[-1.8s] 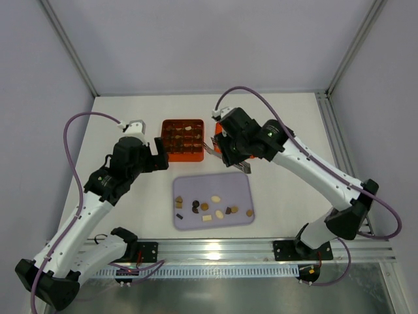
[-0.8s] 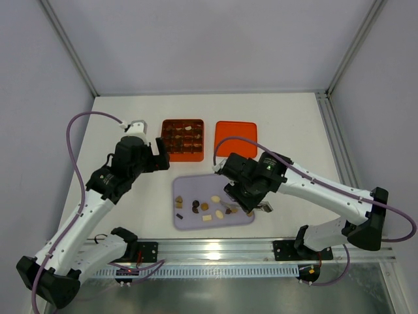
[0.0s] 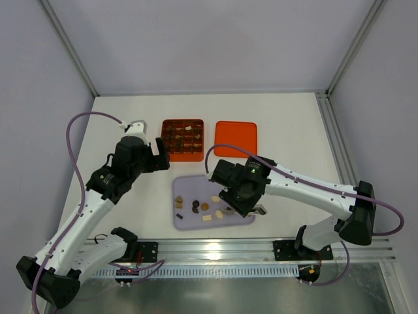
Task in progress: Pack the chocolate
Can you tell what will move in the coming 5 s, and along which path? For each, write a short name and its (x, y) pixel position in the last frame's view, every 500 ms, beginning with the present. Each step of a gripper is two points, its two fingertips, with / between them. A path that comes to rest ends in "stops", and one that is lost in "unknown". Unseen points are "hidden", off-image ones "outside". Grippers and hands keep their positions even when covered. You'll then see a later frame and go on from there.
metal tongs: (244, 210) (245, 210) (240, 194) (222, 166) (204, 148) (207, 148) (220, 153) (233, 158) (249, 192) (251, 212) (251, 214)
dark square chocolate: (228, 210) (229, 209) (224, 189) (208, 160) hidden hidden hidden (187, 139) stops
robot's right gripper: (243, 214)/(249, 206) (245, 215)/(249, 209) (244, 206)/(248, 202) (219, 170)/(224, 167) (199, 149)/(204, 146) (198, 150)/(204, 147) (195, 148)/(203, 144) (221, 154)/(229, 151) (248, 203)/(257, 199) (248, 216)/(258, 210) (248, 220)/(257, 216)

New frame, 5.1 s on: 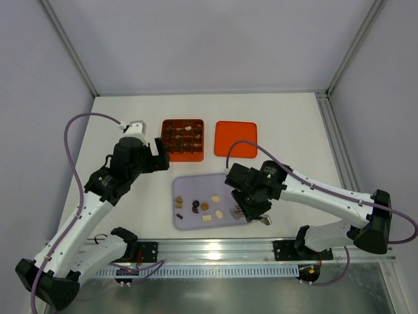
metal tongs: (251, 215) (250, 209) (231, 174) (212, 145) (208, 146) (208, 146) (208, 146) (210, 145) (265, 130) (282, 135) (284, 147)
round caramel chocolate: (237, 212) (236, 202) (217, 166) (200, 137) stops
robot's right gripper: (249, 220)/(256, 216) (247, 214)/(253, 210) (233, 180)/(238, 178) (208, 147)/(214, 145) (205, 149)/(210, 148) (205, 149)/(211, 147) (204, 149)/(211, 147) (208, 147)/(215, 145) (267, 130)/(275, 131) (280, 140)/(288, 142) (278, 152)/(288, 154)

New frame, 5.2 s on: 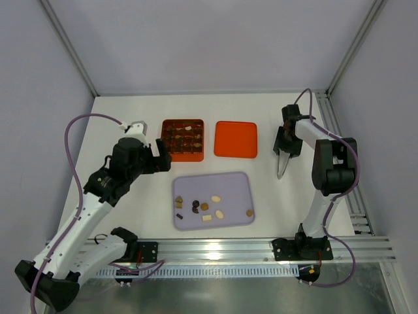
orange lid: (236, 139) (236, 139) (236, 139) (236, 139) (236, 139) (235, 139) (239, 139) (240, 137) (247, 134) (242, 130) (239, 131)
robot's left gripper: (147, 159)/(170, 157) (149, 160)/(172, 158) (150, 160)/(173, 158) (151, 160)/(174, 159) (153, 162)/(176, 161) (169, 154)/(191, 153) (193, 144)/(212, 142) (204, 139)/(222, 137) (210, 136)/(227, 134) (218, 132)/(233, 129) (228, 132)/(230, 130)
robot's right gripper: (279, 155)/(290, 157) (278, 158)/(296, 163) (280, 145)/(297, 149) (256, 132)/(263, 133) (255, 141)/(260, 141) (256, 141)/(256, 141) (260, 141)/(260, 141) (262, 137)/(262, 137) (269, 135)/(269, 135) (266, 133)/(266, 133) (262, 137)/(262, 137)

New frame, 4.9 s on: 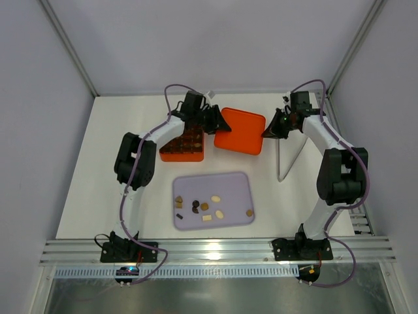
orange lid: (240, 132) (236, 131) (217, 141) (210, 144) (205, 147) (204, 146) (203, 140) (198, 123) (183, 126) (179, 126) (179, 130)
robot's left gripper: (227, 133)/(231, 131) (226, 129)/(227, 128) (207, 137)/(208, 137) (199, 143)/(200, 142) (194, 145)/(195, 145) (192, 143)/(194, 142) (174, 129)/(189, 118) (133, 100)/(148, 85) (137, 122)/(153, 110) (144, 129)/(160, 119) (149, 133)/(164, 123)
robot's right gripper: (262, 136)/(262, 136) (255, 137)/(259, 139) (222, 145)/(236, 138) (204, 169)/(213, 157) (205, 159)/(210, 152) (205, 151)/(205, 150) (209, 145)/(209, 145) (198, 130)/(199, 129) (184, 124)/(184, 124) (183, 125)/(183, 126) (183, 131)/(184, 131)

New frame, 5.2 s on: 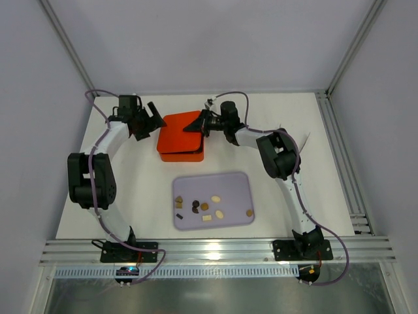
orange lid: (180, 132) (181, 131) (182, 131) (182, 131) (180, 133) (181, 135) (185, 136) (190, 137) stops
orange chocolate box: (182, 141) (182, 141) (182, 141) (182, 141) (182, 141) (184, 141) (187, 142) (192, 142) stops
robot's left gripper: (151, 135)/(166, 125) (155, 139)/(170, 130) (157, 139)/(172, 130) (157, 139)/(172, 130) (158, 139)/(173, 130) (158, 140)/(173, 131) (159, 142)/(173, 133) (161, 143)/(176, 134) (164, 143)/(178, 135) (169, 141)/(184, 133) (170, 139)/(185, 131)
robot's right gripper: (184, 131)/(184, 132) (186, 131)/(186, 131) (187, 131)/(187, 131) (186, 130)/(186, 131) (184, 133)/(184, 134) (185, 134)/(186, 136) (191, 132)/(192, 135) (197, 131)/(198, 135) (205, 131)/(206, 135) (212, 133)/(214, 136) (216, 134)/(221, 139)

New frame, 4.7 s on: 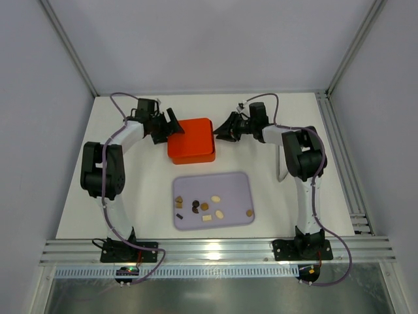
robot's right gripper: (214, 134)/(216, 137) (215, 133)/(221, 138) (207, 135)/(215, 139) (208, 139)/(215, 142) (207, 141)/(214, 143) (207, 141)/(212, 143) (206, 142)/(211, 144) (207, 143)/(210, 144) (205, 140)/(214, 145) (206, 130)/(215, 136) (208, 126)/(215, 130)

